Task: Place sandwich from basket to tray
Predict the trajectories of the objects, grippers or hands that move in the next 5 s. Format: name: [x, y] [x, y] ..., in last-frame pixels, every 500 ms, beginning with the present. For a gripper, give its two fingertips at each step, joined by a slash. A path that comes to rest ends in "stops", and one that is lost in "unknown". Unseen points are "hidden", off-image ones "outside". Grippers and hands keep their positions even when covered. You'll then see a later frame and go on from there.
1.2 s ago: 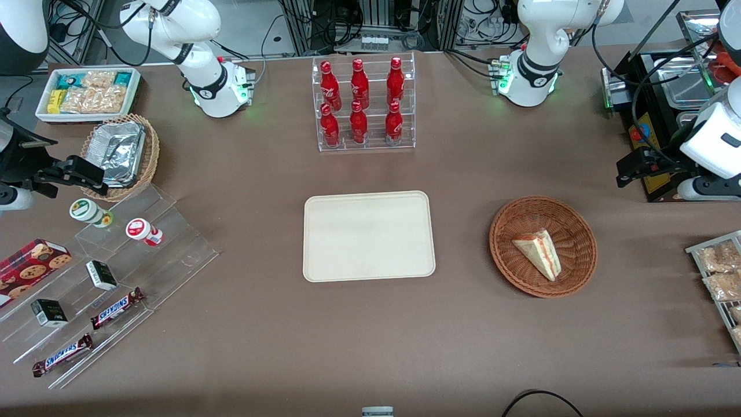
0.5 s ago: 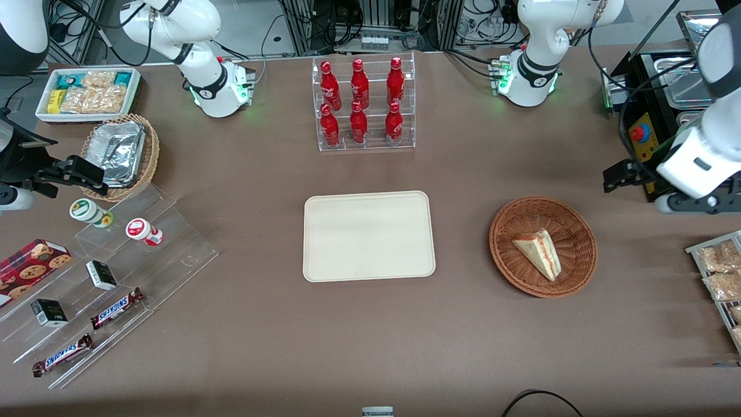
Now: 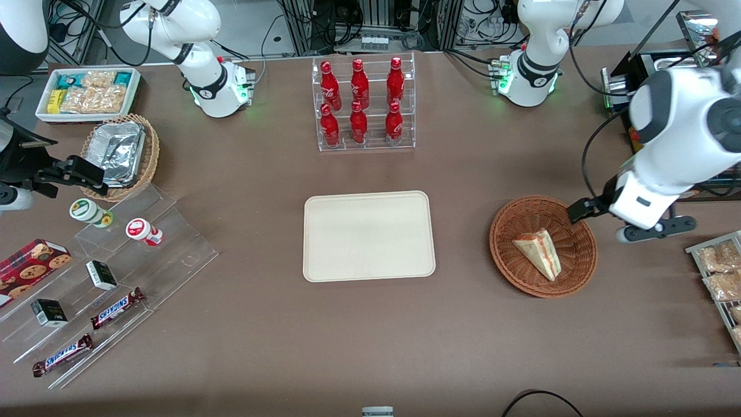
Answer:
triangular sandwich: [538, 253] [538, 253] [538, 253] [539, 253] [540, 254] [548, 250] [520, 244] [470, 239] [426, 235] [382, 231] [369, 230]
gripper: [573, 220]/[610, 213] [543, 235]/[571, 220] [533, 239]/[559, 224] [528, 247]/[554, 232] [530, 250]/[548, 238] [542, 244]/[548, 241] [531, 231]/[536, 229] [460, 220]/[465, 219] [394, 217]/[400, 217] [369, 212]/[374, 212] [368, 216]/[373, 216]

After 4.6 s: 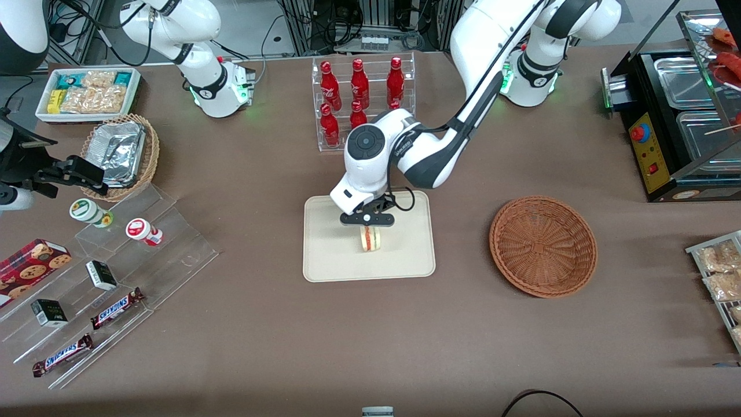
gripper: [368, 213]/[373, 213] [368, 216]/[373, 216] [364, 217]/[371, 217] [352, 218]/[376, 219] [353, 212]/[387, 211] [426, 219]/[465, 207] [524, 203]/[567, 191] [605, 186]/[652, 179] [650, 164]/[696, 161] [640, 162]/[688, 161] [641, 153]/[689, 152]

